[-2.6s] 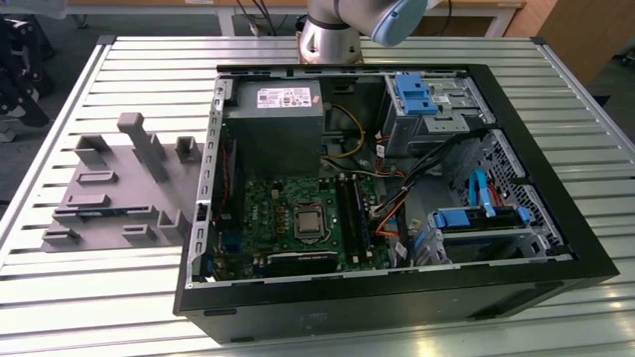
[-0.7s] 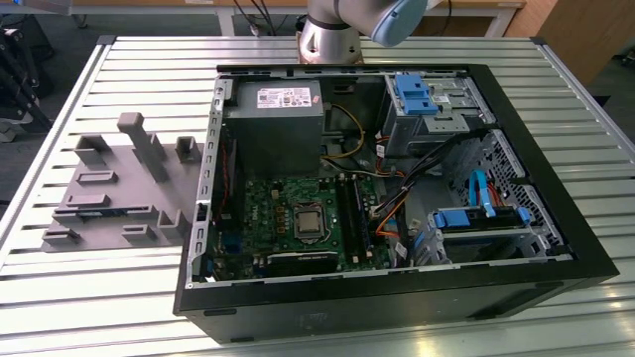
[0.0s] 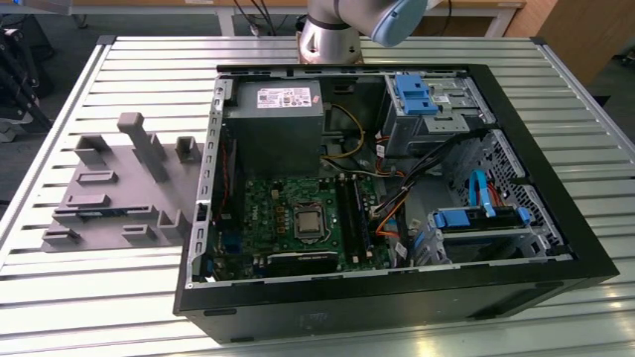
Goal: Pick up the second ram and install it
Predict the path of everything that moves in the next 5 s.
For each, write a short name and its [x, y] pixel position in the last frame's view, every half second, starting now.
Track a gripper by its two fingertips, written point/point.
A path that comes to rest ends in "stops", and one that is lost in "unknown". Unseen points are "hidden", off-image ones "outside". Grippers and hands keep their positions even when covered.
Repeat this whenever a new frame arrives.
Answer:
gripper: [47, 142]/[47, 142] [48, 142]/[48, 143] [50, 146]/[50, 146] [56, 147]/[54, 155] [63, 145]/[56, 165] [68, 149]/[59, 169] [70, 154]/[62, 173] [70, 154]/[62, 174] [71, 154]/[62, 174] [74, 158]/[66, 178] [77, 163]/[69, 182]

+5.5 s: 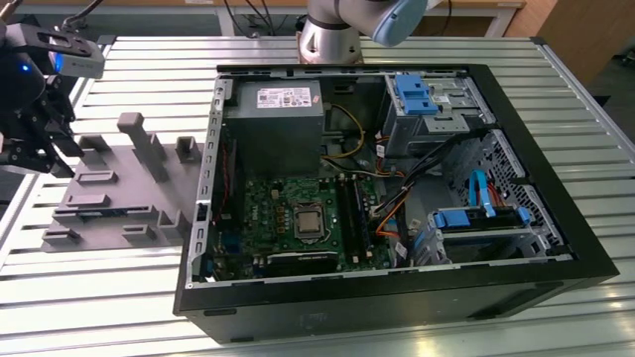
gripper: [79, 165]/[71, 185] [81, 169]/[74, 189] [84, 176]/[76, 195] [85, 179]/[77, 199] [85, 179]/[77, 199] [86, 181]/[79, 200] [89, 185]/[82, 205] [91, 190]/[84, 209] stops

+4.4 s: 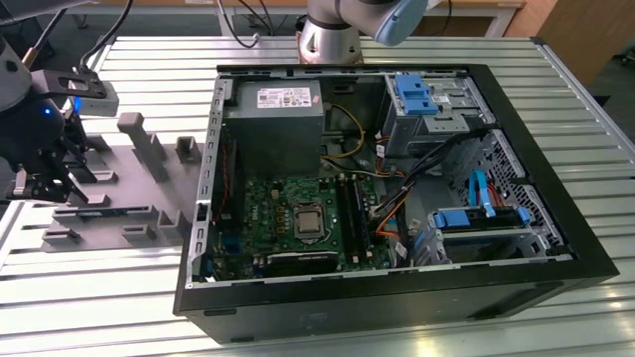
gripper: [91, 190]/[84, 209] [92, 189]/[85, 209] [94, 193]/[88, 212] [97, 196]/[90, 216] [97, 197]/[91, 216] [97, 197]/[91, 216] [98, 198]/[92, 217] [101, 201]/[94, 221] [102, 205]/[96, 224] [102, 209]/[98, 223] [103, 211]/[98, 225]

